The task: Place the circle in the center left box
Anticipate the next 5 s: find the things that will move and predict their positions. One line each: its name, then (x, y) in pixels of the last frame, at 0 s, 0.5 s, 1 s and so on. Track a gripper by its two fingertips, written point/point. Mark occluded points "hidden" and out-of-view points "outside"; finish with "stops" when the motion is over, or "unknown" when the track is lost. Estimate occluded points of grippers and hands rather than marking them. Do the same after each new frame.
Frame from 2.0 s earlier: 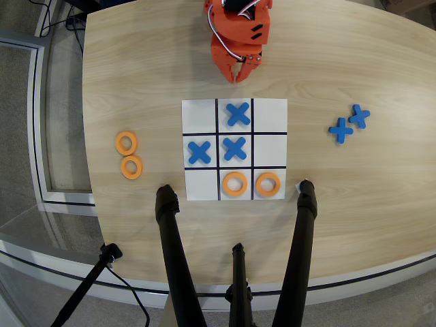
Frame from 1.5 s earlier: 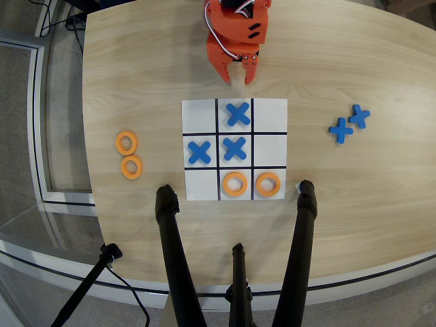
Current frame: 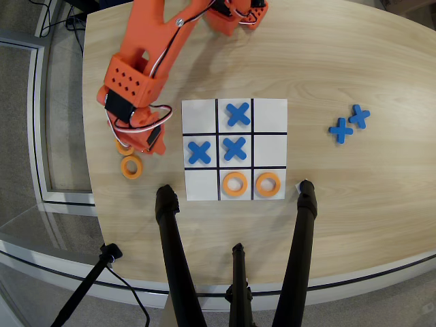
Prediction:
gripper: (144, 139)/(163, 152) (137, 146)/(155, 158) (133, 141)/(151, 153) (136, 141)/(142, 145) (145, 142)/(145, 142) (200, 156)/(200, 157) (284, 141)/(284, 141) (285, 147)/(306, 149) (242, 156)/(264, 163) (148, 155)/(166, 168) (133, 134)/(150, 146)

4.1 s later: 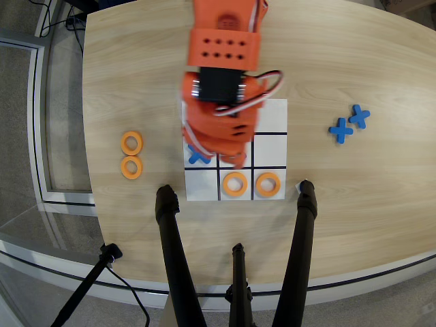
orange ring: (131, 143) (131, 143) (131, 143) (131, 143) hidden hidden hidden hidden hidden (228, 132) (275, 149)
gripper: (221, 157)/(243, 165) (138, 149)/(154, 163) (132, 133)/(148, 145) (138, 137)/(155, 148) (124, 147)/(139, 159) (132, 142)/(147, 153) (131, 141)/(145, 151) (136, 132)/(138, 133) (155, 124)/(157, 125) (247, 130)/(251, 130) (286, 150)/(289, 150)

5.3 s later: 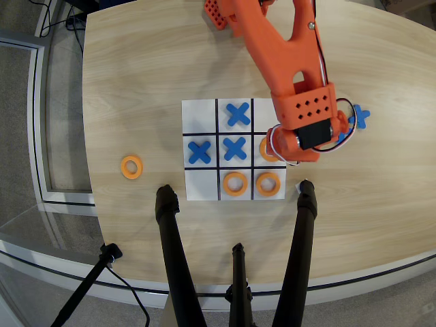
gripper: (282, 149)/(285, 149) (276, 146)/(279, 146) (276, 148)/(279, 148) (280, 148)/(283, 149) (279, 150)/(282, 150) (279, 150)/(282, 151) (277, 163)/(289, 164) (259, 108)/(276, 109) (245, 80)/(252, 79) (224, 76)/(224, 76) (174, 24)/(174, 24)

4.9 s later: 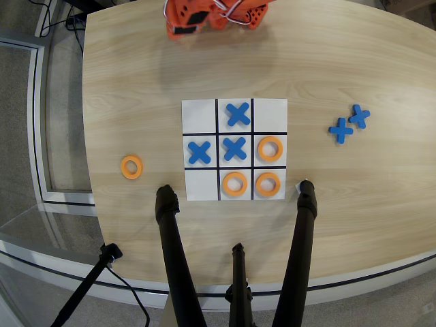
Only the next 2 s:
gripper: (176, 35)/(176, 35) (176, 6)/(176, 6) stops

